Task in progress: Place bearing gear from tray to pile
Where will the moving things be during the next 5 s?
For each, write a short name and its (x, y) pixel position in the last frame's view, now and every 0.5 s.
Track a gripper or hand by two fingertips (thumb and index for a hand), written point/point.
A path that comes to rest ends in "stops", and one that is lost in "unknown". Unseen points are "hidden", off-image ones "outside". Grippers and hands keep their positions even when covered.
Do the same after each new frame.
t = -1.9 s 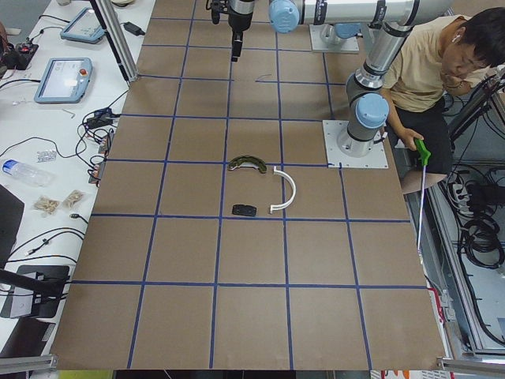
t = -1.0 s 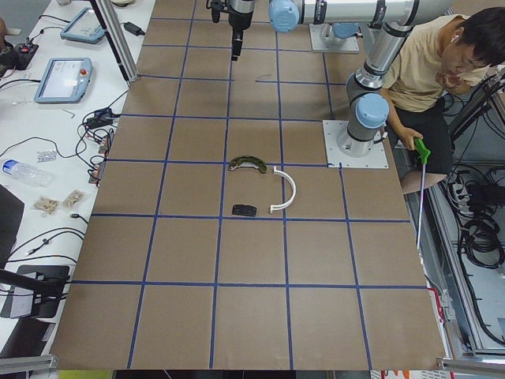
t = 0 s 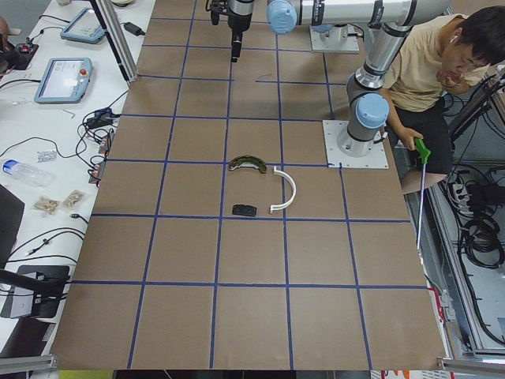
hand on the right: (442, 80)/(438, 74) (442, 80)/(439, 74) (443, 80)/(439, 74) (443, 80)/(440, 74) (443, 80)/(440, 74) (443, 80)/(440, 74) (444, 81)/(441, 76) (443, 83)/(440, 83) (442, 85)/(440, 90) (440, 91)/(438, 97) (436, 99)/(435, 104)
robot's right gripper: outside outside outside outside outside outside outside outside outside (228, 15)/(228, 13) (234, 53)/(235, 51)

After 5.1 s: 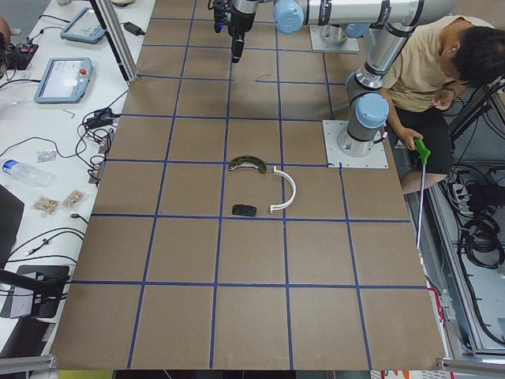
hand on the right: (436, 100)/(435, 105) (434, 102)/(433, 107) (433, 103)/(430, 109) (434, 99)/(431, 103) (437, 88)/(434, 87) (440, 77)/(436, 72) stops
robot's left gripper: (234, 63)/(234, 47) (236, 64)/(235, 48) (236, 68)/(236, 51) (241, 70)/(240, 55) (243, 72)/(240, 58) (245, 83)/(243, 70) (245, 89)/(243, 78) (245, 92)/(244, 81) (245, 93)/(244, 82) (244, 92)/(244, 86) (240, 87)/(239, 84)
robot's right gripper: (237, 61)/(238, 58) (246, 82)/(247, 79) (224, 59)/(229, 50) (220, 14)/(221, 5) outside outside outside outside outside outside (228, 5)/(228, 3)

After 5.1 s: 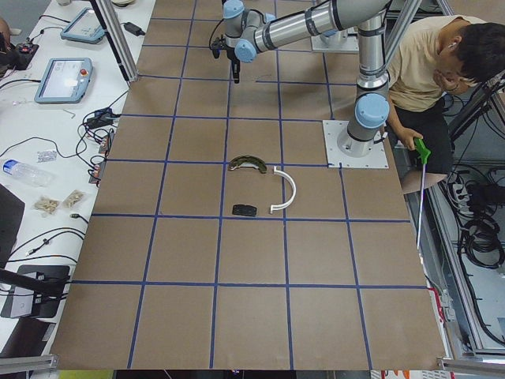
small black bearing gear: (237, 81) (237, 96) (241, 133) (244, 172) (247, 183) stops
hand on the right: (439, 78)/(435, 73) (442, 79)/(438, 73) (441, 78)/(437, 73) (440, 77)/(436, 72) (440, 77)/(434, 73) (442, 79)/(438, 75) (445, 81)/(443, 77) (447, 82)/(445, 77) stops
robot's left gripper: (237, 85)/(238, 82) (237, 97)/(239, 93) (241, 143)/(242, 139) (244, 173)/(245, 169) (244, 180)/(246, 170) (232, 147)/(234, 131) (239, 101)/(237, 88) (248, 99)/(246, 86) (245, 101)/(243, 89) (245, 102)/(243, 91) (245, 100)/(244, 96)
robot's right gripper: (227, 10)/(227, 7) (226, 39)/(226, 37) (235, 73)/(236, 70) (246, 96)/(246, 94) (224, 58)/(226, 50) outside outside outside stops

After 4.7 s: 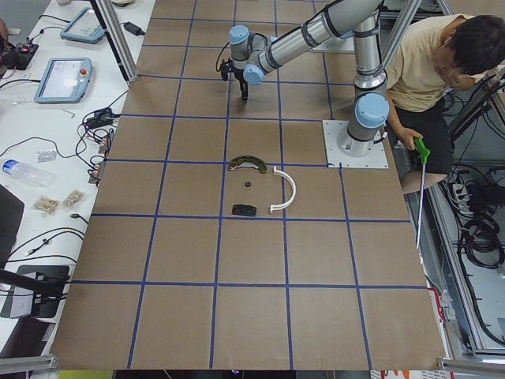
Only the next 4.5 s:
small black bearing gear: (244, 98) (243, 101) (241, 104) (243, 120) (247, 148) (251, 175) stops
hand on the right: (451, 82)/(450, 77) (449, 83)/(447, 79) (447, 84)/(445, 81) (441, 90)/(439, 89) (432, 101)/(431, 103) (423, 112)/(423, 116) (421, 117)/(419, 122) (420, 121)/(416, 125) stops
robot's left gripper: (245, 101)/(244, 94) (243, 100)/(242, 96) (241, 103)/(241, 100) (245, 135)/(245, 130) (249, 170)/(250, 165) (251, 177)/(251, 172) (248, 175)/(249, 164) (233, 124)/(237, 108) (237, 70)/(238, 56) (239, 64)/(240, 49)

